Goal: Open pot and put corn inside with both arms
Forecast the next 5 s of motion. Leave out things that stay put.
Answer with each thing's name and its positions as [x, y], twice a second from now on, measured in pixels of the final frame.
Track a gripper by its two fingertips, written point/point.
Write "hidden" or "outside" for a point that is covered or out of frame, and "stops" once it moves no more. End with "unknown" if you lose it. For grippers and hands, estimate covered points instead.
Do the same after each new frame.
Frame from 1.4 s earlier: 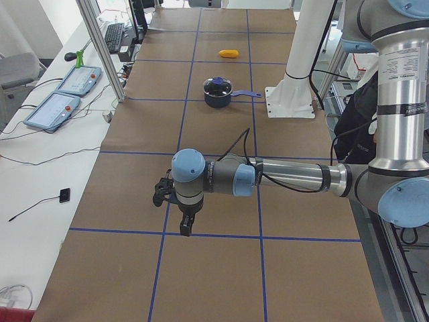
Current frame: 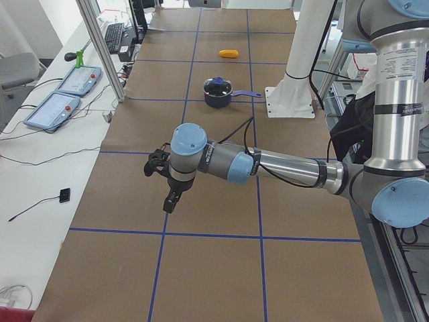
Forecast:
robot's left gripper: [171, 210]/[182, 189] [156, 191]/[172, 172] [154, 153]/[165, 136] [168, 125]/[173, 108] [189, 97]/[190, 84] [206, 83]/[207, 72] [215, 85]/[215, 76] [217, 87]/[217, 77] stops
robot's right gripper: [206, 3]/outside [204, 2]/outside [198, 4]/outside [197, 12]/[197, 6] stops

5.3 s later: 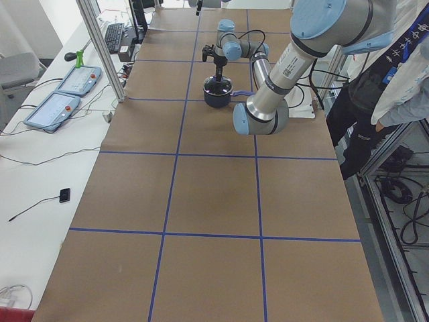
glass lid with blue knob: [218, 85] [215, 93] [211, 101] [208, 116] [204, 147] [205, 172] [213, 189] [216, 199] [214, 202] [212, 205] [212, 206]
robot's left gripper: [217, 85]/[218, 78] [221, 77]/[222, 70] [214, 91]/[218, 84] [203, 114]/[209, 107] [197, 146]/[205, 138] [196, 177]/[206, 168] [208, 192]/[216, 182] [212, 204]/[220, 194] [207, 206]/[215, 195] [200, 202]/[212, 187] [180, 217]/[193, 199]
robot's right gripper: [198, 15]/[198, 9] [198, 15]/[198, 9] [198, 16]/[199, 10] [199, 22]/[200, 17] [200, 26]/[201, 21] [200, 27]/[201, 21] [200, 27]/[201, 21] [200, 27]/[201, 22] [200, 27]/[201, 22] [200, 27]/[201, 22] [206, 34]/[207, 28]

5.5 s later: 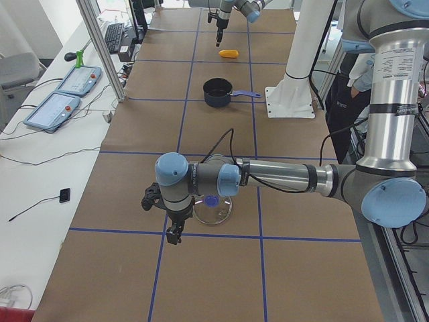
yellow corn cob: [229, 54] [229, 54] [229, 54] [227, 54] [224, 54] [219, 58] [215, 67] [215, 81] [218, 92] stops
robot's left gripper: [179, 241]/[189, 218] [178, 245]/[189, 221] [179, 242]/[189, 217] [179, 241]/[189, 217] [180, 242]/[190, 218] [196, 241]/[201, 216] [197, 239]/[202, 214] [198, 240]/[202, 214] [198, 241]/[202, 215] [200, 245]/[203, 219] [197, 239]/[201, 214]
robot's right gripper: [218, 47]/[219, 41] [226, 56]/[227, 49] [229, 55]/[229, 48] [227, 58]/[227, 52] [227, 57]/[227, 54] [212, 61]/[213, 59] [208, 68]/[209, 65] [211, 84]/[212, 80] [207, 80]/[209, 72] [185, 48]/[186, 40] [184, 17]/[182, 10]

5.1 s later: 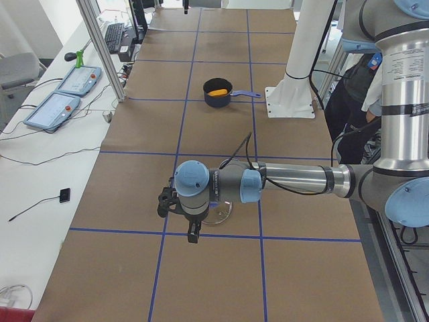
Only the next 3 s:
robot's right gripper: [188, 13]/[186, 6] [202, 8]/[202, 2] stops

